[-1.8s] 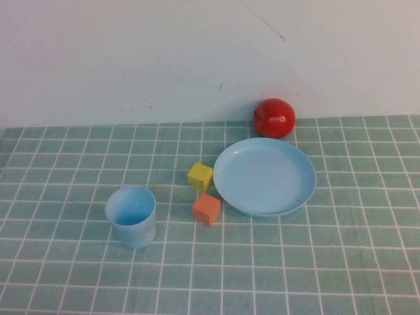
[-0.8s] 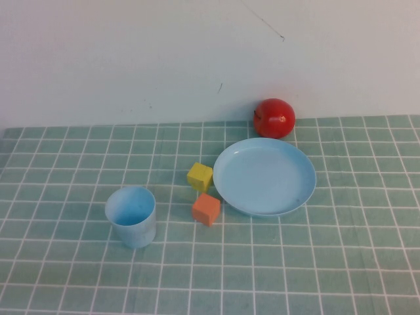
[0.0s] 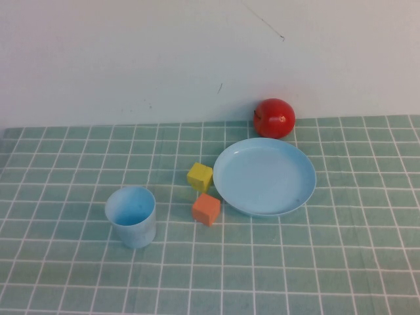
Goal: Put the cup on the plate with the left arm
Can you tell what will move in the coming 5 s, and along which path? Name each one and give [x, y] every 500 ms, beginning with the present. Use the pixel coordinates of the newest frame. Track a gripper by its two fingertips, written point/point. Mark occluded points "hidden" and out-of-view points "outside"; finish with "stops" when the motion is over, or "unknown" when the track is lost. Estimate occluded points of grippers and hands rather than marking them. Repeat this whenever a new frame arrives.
light blue cup: [131, 217] [131, 217] [131, 217] [131, 217] [131, 217] [131, 217] [131, 217] [131, 217] [131, 217] [131, 217] [170, 179]
robot's left gripper: outside outside outside outside outside outside outside [16, 109]/[16, 109] [105, 164]/[127, 168] [110, 201]/[131, 207] [126, 217]/[127, 217]

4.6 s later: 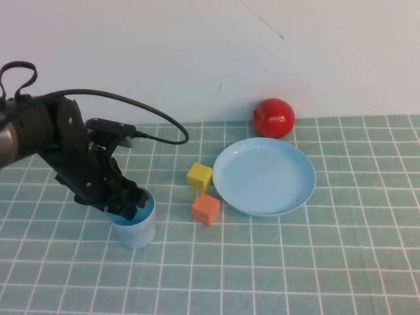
light blue cup: [131, 217] [184, 166] [237, 116] [257, 148] [264, 161] [262, 159] [261, 158] stops
robot's left gripper: [112, 209]/[131, 214] [139, 208]/[140, 208] [221, 117]/[223, 117] [247, 152]/[248, 152] [245, 161]/[255, 164] [236, 143]/[257, 150] [258, 59]/[260, 60] outside outside outside outside

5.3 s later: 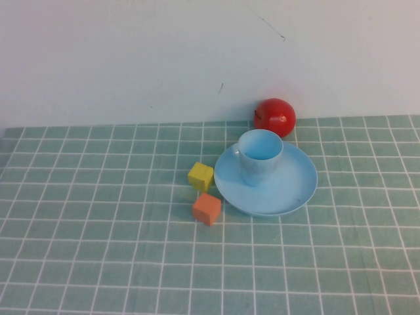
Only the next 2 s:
robot's left gripper: outside [7, 290]/[7, 290] outside outside outside

